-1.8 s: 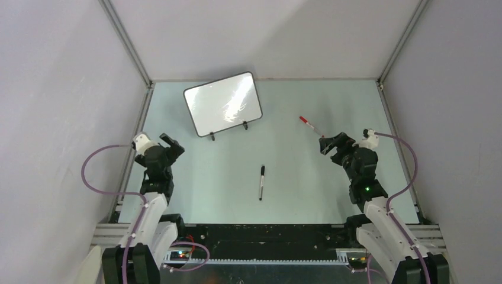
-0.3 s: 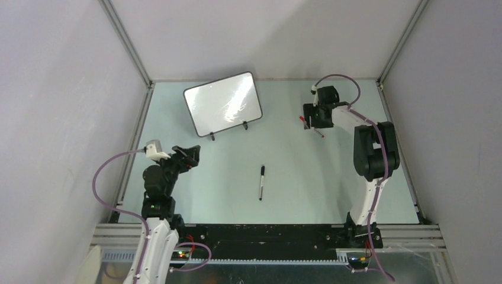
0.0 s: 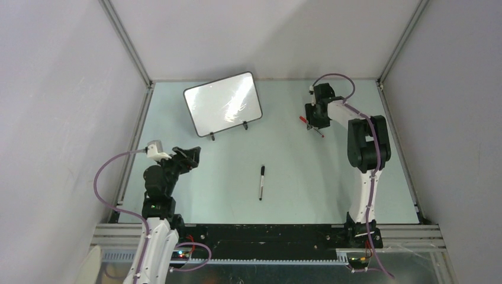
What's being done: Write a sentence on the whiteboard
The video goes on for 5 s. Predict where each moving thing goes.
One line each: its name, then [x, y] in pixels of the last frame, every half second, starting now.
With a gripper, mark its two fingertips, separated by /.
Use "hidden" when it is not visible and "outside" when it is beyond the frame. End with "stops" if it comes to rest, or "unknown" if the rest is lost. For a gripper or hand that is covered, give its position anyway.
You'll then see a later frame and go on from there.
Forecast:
red marker with white barrel: [313, 127] [302, 139] [272, 157] [264, 161] [257, 165] [252, 167] [256, 153] [258, 140] [258, 134] stops
red marker cap: [303, 119] [297, 127] [264, 144] [257, 148] [250, 152] [244, 153] [245, 140] [243, 127] [242, 122] stops
robot's left gripper: [185, 153]/[198, 148] [191, 152]/[205, 147] [217, 148]/[225, 147] [231, 147]/[239, 151] [238, 153]/[244, 155] [247, 155]/[247, 155] [246, 145]/[246, 145] [245, 124]/[245, 124] [243, 116]/[243, 116] stops
robot's right gripper: [309, 128]/[318, 128] [304, 138]/[304, 138] [273, 158]/[273, 158] [255, 167]/[255, 167] [251, 170]/[251, 170] [251, 169]/[251, 169] [255, 168]/[267, 158] [270, 151]/[280, 142] [264, 137]/[269, 133] [260, 135]/[261, 134] [259, 135]/[259, 135]

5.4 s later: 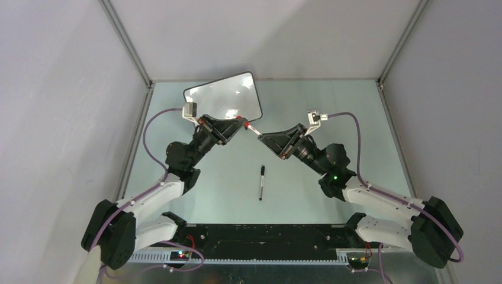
red marker with white barrel: [259, 133] [270, 144] [300, 149] [331, 153] [331, 155] [327, 156] [316, 153] [311, 152] stops
red marker cap: [244, 122] [226, 110] [249, 130] [275, 153] [279, 157] [275, 161] stops
robot's left gripper: [245, 118]/[245, 118] [226, 107]/[226, 107] [253, 122]/[253, 122] [277, 152]/[277, 152] [277, 156]/[281, 156] [258, 145]/[279, 146] [198, 127]/[216, 122] [178, 121]/[194, 114] [183, 110]/[194, 105] [187, 104]/[192, 102] [187, 101]/[191, 97]
robot's right gripper: [259, 135]/[260, 135] [274, 148]/[275, 148] [318, 137]/[319, 137] [331, 153]/[332, 154] [331, 157]/[332, 158] [326, 158]/[327, 158] [316, 154]/[317, 154] [313, 152]/[314, 152] stops

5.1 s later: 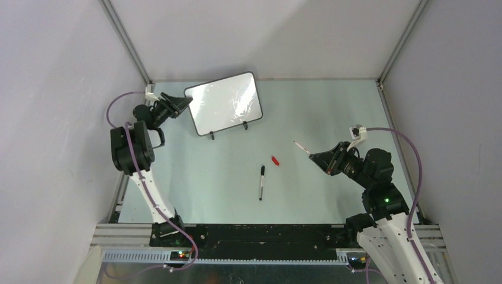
black-framed whiteboard: [224, 104] [224, 104] [224, 104] [229, 106] [235, 114] [242, 125] [247, 134] stops
robot's left gripper: [189, 102]/[192, 98] [192, 99]/[194, 96] [199, 100]/[200, 98] [202, 100]/[202, 99] [209, 108]/[209, 108] [217, 120]/[217, 120] [223, 133]/[223, 133] [224, 137]/[226, 137] [220, 133]/[225, 134] [201, 126]/[216, 129] [175, 124]/[193, 120]

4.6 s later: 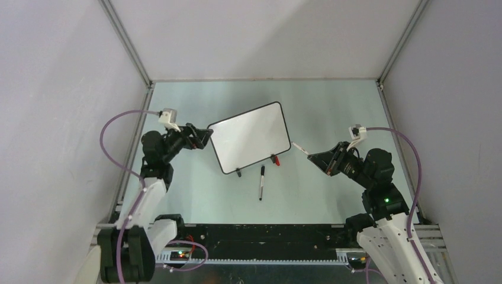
red marker with white barrel: [306, 153] [306, 148] [304, 140] [296, 128] [288, 121] [288, 120] [288, 120] [283, 124] [279, 128] [275, 131] [266, 136]
robot's left gripper: [195, 127]/[212, 130] [163, 126]/[182, 119] [170, 109]/[190, 105] [188, 109]/[201, 106] [197, 121]/[210, 117] [193, 125]/[206, 119] [197, 130]/[209, 126] [202, 136]/[214, 136] [211, 126]/[217, 126] stops
robot's right gripper: [309, 155]/[310, 155] [309, 151]/[310, 151] [307, 145]/[308, 145] [303, 124]/[304, 124] [288, 124]/[289, 124] [291, 121]/[292, 121] [290, 122]/[291, 122] [286, 127]/[287, 127] [282, 130]/[283, 129] [279, 132]/[280, 131] [271, 138]/[272, 138]

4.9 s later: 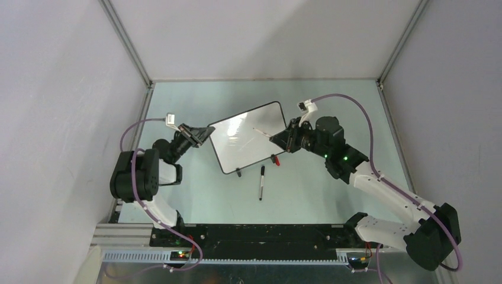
red marker with white barrel: [267, 136] [253, 136] [245, 136] [245, 136] [244, 136] [240, 138] [236, 136] [235, 135] [236, 136] [236, 136] [240, 138]
robot's right gripper: [271, 138]/[272, 137] [252, 137]/[253, 136] [247, 138]/[248, 138] [245, 136]/[247, 135] [247, 136]/[248, 136] [240, 140]/[241, 140] [233, 135]/[234, 134] [235, 136]/[236, 135] [236, 137]/[237, 136] [235, 137]/[237, 137] [241, 140]/[242, 139]

